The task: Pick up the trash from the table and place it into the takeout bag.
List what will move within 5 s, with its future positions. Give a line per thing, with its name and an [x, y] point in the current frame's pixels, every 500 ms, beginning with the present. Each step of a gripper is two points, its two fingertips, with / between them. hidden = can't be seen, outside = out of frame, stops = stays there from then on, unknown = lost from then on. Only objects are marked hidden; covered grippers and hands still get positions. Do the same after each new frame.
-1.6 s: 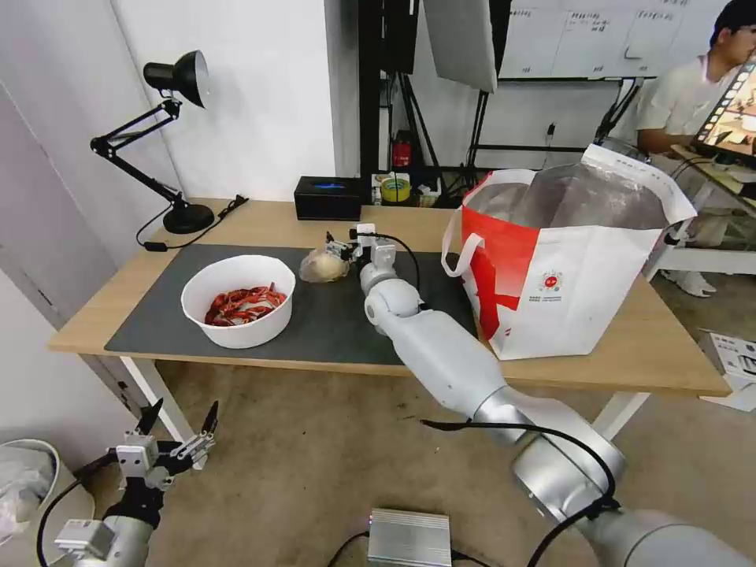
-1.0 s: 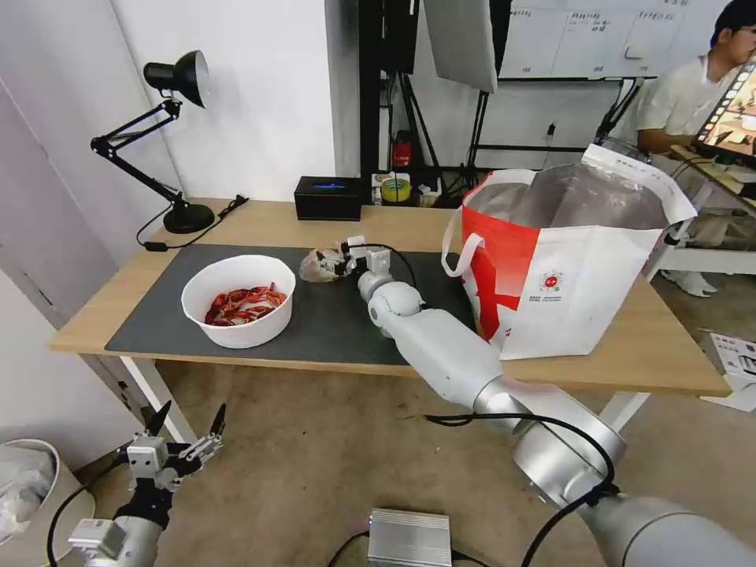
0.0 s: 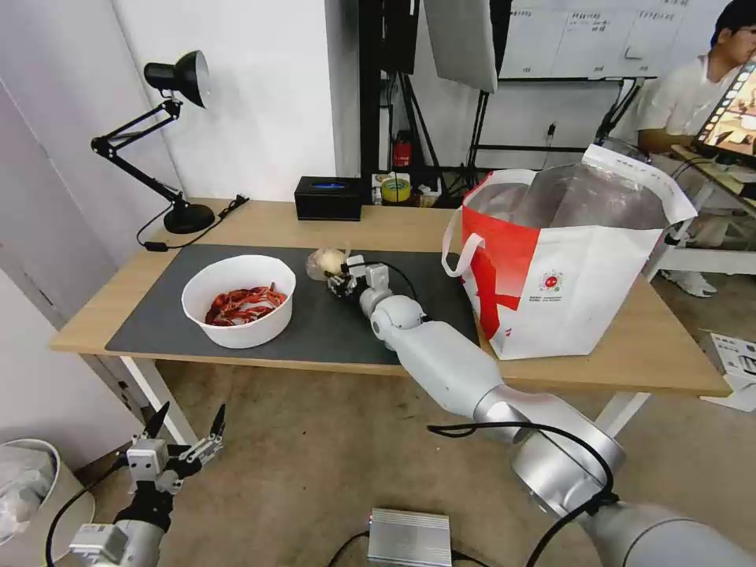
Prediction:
clear plastic bag with beige food: [328, 263] [331, 254] [333, 244] [334, 224] [361, 195] [405, 170] [477, 157] [572, 142] [631, 133] [619, 153] [595, 192]
robot's left gripper: [166, 406]/[224, 407] [166, 403]/[224, 403] [164, 400]/[220, 401] [153, 401]/[211, 402] [152, 402]/[211, 404] [151, 401]/[210, 403] [155, 400]/[214, 402] [160, 401]/[217, 404] [166, 400]/[223, 405] [168, 392]/[225, 397] [172, 389]/[230, 396]
robot's right gripper: [346, 269]/[326, 274] [337, 272]/[336, 272] [329, 259]/[329, 259] [326, 231]/[326, 231] [345, 200]/[345, 200] [396, 172]/[396, 172] [455, 170]/[454, 170] [543, 162]/[543, 162] [637, 119]/[637, 119] [604, 150]/[604, 150] [587, 187]/[586, 187]

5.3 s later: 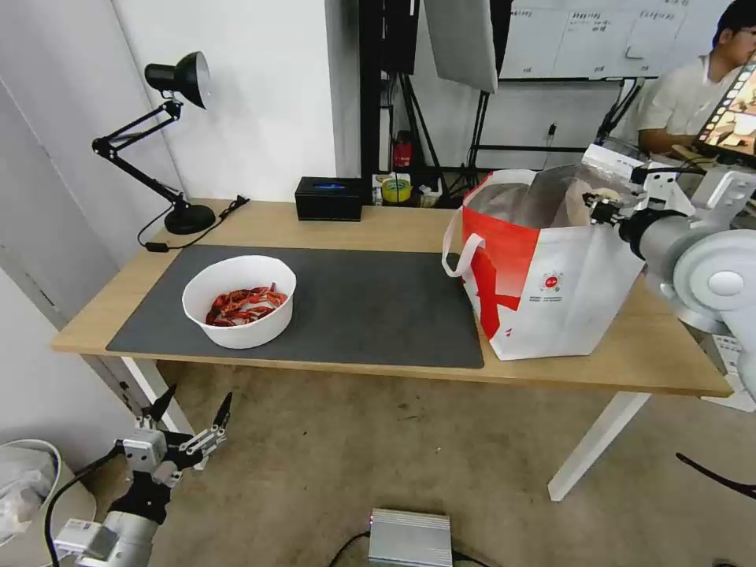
robot's left gripper: [172, 389]/[230, 396] [167, 391]/[226, 397] [164, 395]/[224, 401] [164, 396]/[223, 402] [172, 390]/[229, 396] [173, 390]/[229, 396] [163, 390]/[221, 394] [162, 384]/[220, 388] [173, 380]/[229, 385] [169, 336]/[227, 344] [168, 293]/[222, 303]
robot's right gripper: [591, 197]/[586, 196] [612, 180]/[577, 171] [594, 150]/[540, 149] [564, 226]/[502, 251] [566, 291]/[506, 305] [551, 342]/[493, 348] [535, 359]/[476, 365] [518, 374]/[463, 380] stops

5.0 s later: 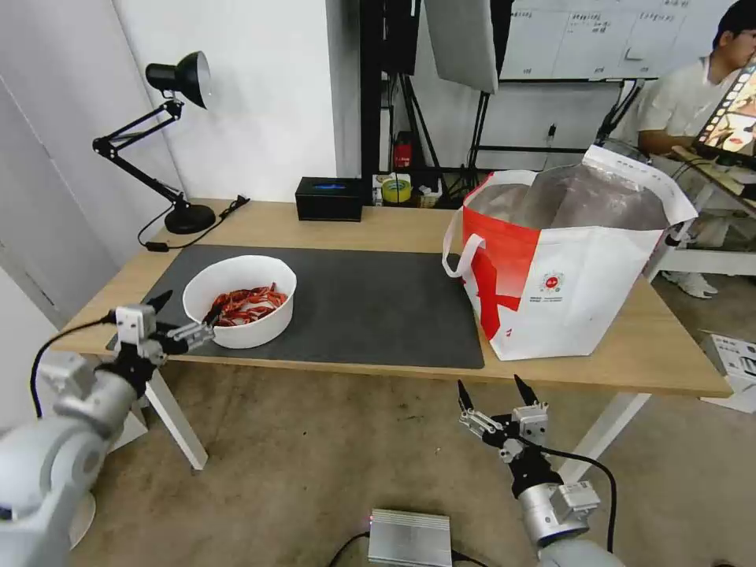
white bowl of crayfish shells: [239, 300] [239, 300] [239, 300] [239, 300] [240, 305] [248, 309] [262, 299] [278, 289] [304, 273] [365, 233] [462, 191]
robot's left gripper: [168, 293]/[222, 303] [168, 256]/[217, 264] [175, 271]/[218, 275] [193, 281]/[234, 286] [204, 284]/[226, 286] [222, 286]/[223, 287] [222, 286]/[222, 286] [233, 279]/[233, 279] [264, 247]/[265, 247] [322, 203]/[322, 203] [407, 137]/[408, 137]

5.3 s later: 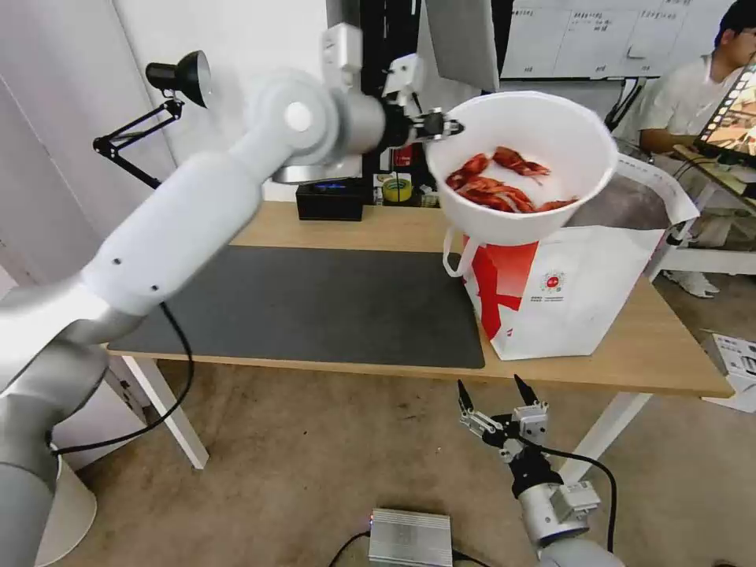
white bowl of crayfish shells: [521, 167] [601, 165] [643, 152] [624, 161] [575, 190] [568, 209] [556, 233] [547, 255] hidden hidden hidden
robot's left gripper: [463, 127]/[463, 126] [536, 130]/[536, 130] [591, 122]/[591, 122] [537, 132]/[537, 132] [513, 164]/[513, 164] [508, 182]/[512, 181] [494, 192]/[528, 187] [489, 192]/[546, 184] [490, 189]/[547, 181] [511, 145]/[574, 139] [420, 148]/[469, 165]

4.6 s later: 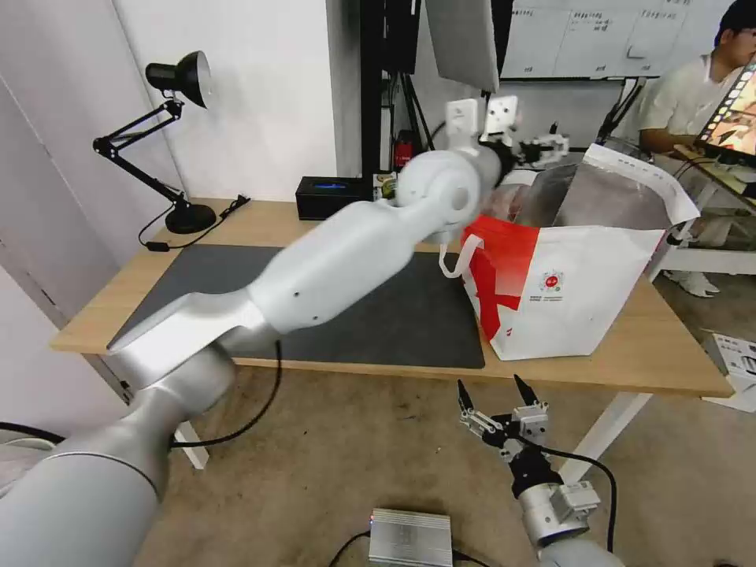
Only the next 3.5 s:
robot's left gripper: [502, 134]/[564, 131] [402, 157]/[450, 173] [289, 191]/[337, 204] [228, 241]/[280, 250] [214, 304]/[268, 309] [204, 334]/[259, 339] [199, 342]/[255, 351] [213, 345]/[267, 359]

